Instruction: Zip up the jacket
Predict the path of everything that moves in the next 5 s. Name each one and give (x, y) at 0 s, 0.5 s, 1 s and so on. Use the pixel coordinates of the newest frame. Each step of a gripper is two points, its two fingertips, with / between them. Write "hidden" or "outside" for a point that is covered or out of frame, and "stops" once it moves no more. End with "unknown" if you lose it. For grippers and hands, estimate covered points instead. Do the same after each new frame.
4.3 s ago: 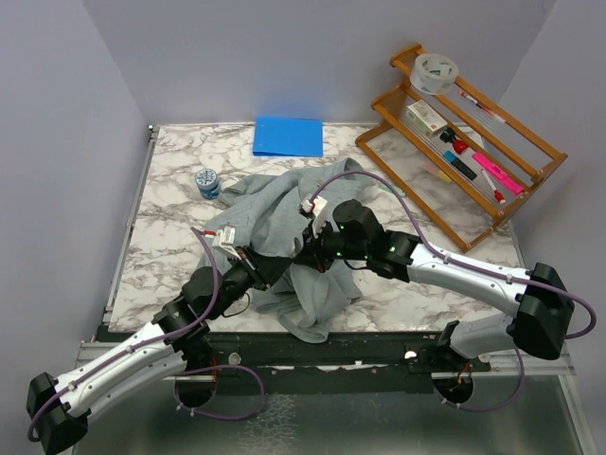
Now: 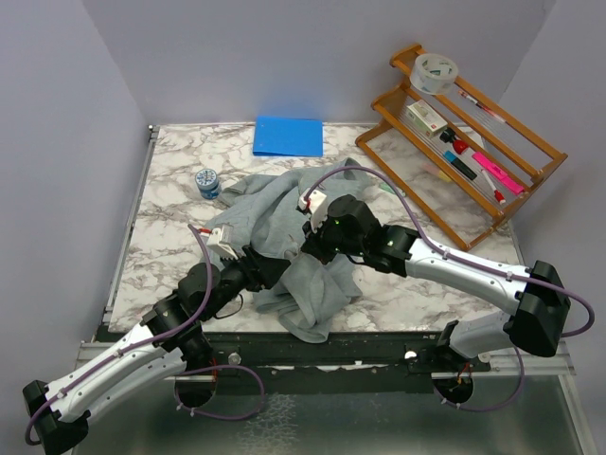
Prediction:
grey jacket: (290, 238) (289, 236) (289, 234) (289, 232) (288, 230) (288, 228) (288, 226) (287, 224) (287, 222) stops
robot's left gripper: (275, 261)/(288, 261) (273, 261)/(287, 260) (273, 260)/(288, 258) (281, 267)/(297, 264) (293, 269)/(296, 268) (293, 267)/(293, 267) (266, 272)/(288, 267) (280, 234)/(303, 236) (306, 273)/(320, 275) (304, 288)/(322, 290) (307, 298)/(313, 298)
robot's right gripper: (302, 247)/(302, 247) (302, 248)/(302, 248) (299, 259)/(299, 259) (295, 284)/(295, 284) (296, 287)/(296, 287) (293, 316)/(293, 316) (303, 318)/(303, 318) (311, 318)/(311, 318) (314, 314)/(314, 314) (314, 312)/(314, 312) (315, 307)/(315, 307)

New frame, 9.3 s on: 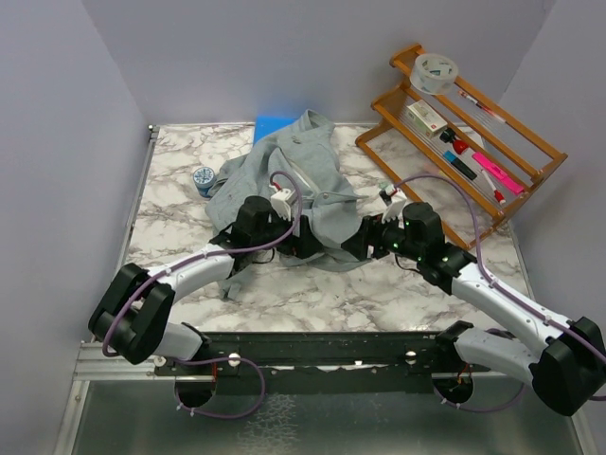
robot's left gripper: (304, 237)/(322, 244) (312, 240)/(312, 240) (326, 231)/(326, 231) (332, 229)/(332, 229) (332, 229)/(332, 229) (332, 227)/(332, 227) (331, 227)/(331, 227) (331, 224)/(331, 224) (326, 222)/(331, 225) (324, 223)/(324, 223) (323, 223)/(323, 223)
robot's right gripper: (343, 244)/(358, 238) (344, 247)/(359, 242) (336, 251)/(346, 245) (322, 248)/(329, 240) (318, 241)/(322, 236) (312, 242)/(314, 239) (312, 241)/(314, 237) (313, 239)/(313, 238) (313, 239)/(313, 239) (314, 238)/(314, 237) (314, 237)/(315, 234)

